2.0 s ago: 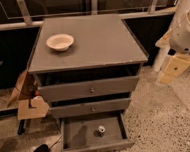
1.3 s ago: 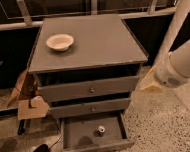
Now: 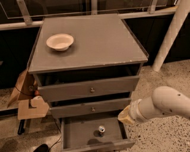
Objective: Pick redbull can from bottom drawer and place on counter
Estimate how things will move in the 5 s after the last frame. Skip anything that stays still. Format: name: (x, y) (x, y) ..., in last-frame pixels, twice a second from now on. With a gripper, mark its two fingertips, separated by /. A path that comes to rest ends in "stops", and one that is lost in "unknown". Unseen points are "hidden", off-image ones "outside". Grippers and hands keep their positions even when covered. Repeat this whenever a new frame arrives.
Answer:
robot gripper: (118, 119)/(118, 116) (116, 124)/(116, 121) (115, 127)/(115, 124) (113, 131)/(113, 128) (112, 131)/(113, 128) (110, 132)/(110, 128) (109, 133)/(109, 129) (107, 135)/(109, 128) (106, 137)/(109, 126) (104, 136)/(107, 125) (102, 136)/(105, 123)

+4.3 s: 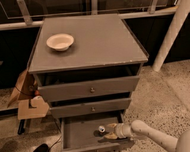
blue and silver Red Bull can: (102, 131) (102, 131) (102, 131) (102, 131) (102, 130) (102, 130) (102, 129) (103, 125) (103, 121) (104, 118) (105, 115)
robot gripper: (104, 136)/(107, 125) (102, 136)/(105, 124) (100, 136)/(103, 123) (99, 134)/(102, 123) (98, 133)/(101, 124) (98, 132)/(101, 124) (99, 131)/(101, 123) (99, 127)/(102, 118) (100, 122)/(102, 114) (100, 119)/(103, 110) (101, 116)/(104, 107)

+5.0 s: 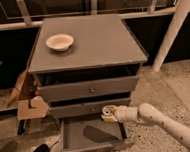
blue and silver Red Bull can: (105, 115) (107, 111) (107, 107) (109, 97) (109, 78) (109, 76) (111, 67) (108, 55) (104, 44) (103, 41) (102, 43)
robot gripper: (101, 116)/(104, 107) (102, 112)/(105, 102) (102, 108)/(106, 99) (103, 97)/(107, 87) (102, 78)/(107, 66) (102, 75)/(107, 64) (103, 66)/(109, 55) (100, 54)/(106, 43) (96, 42)/(103, 31) (95, 39)/(102, 29) (95, 40)/(101, 31)

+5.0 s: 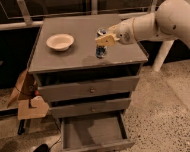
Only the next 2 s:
blue and silver Red Bull can: (102, 43) (102, 46) (101, 47) stops
robot gripper: (95, 40)/(101, 31) (95, 42)/(101, 34) (95, 43)/(100, 36) stops

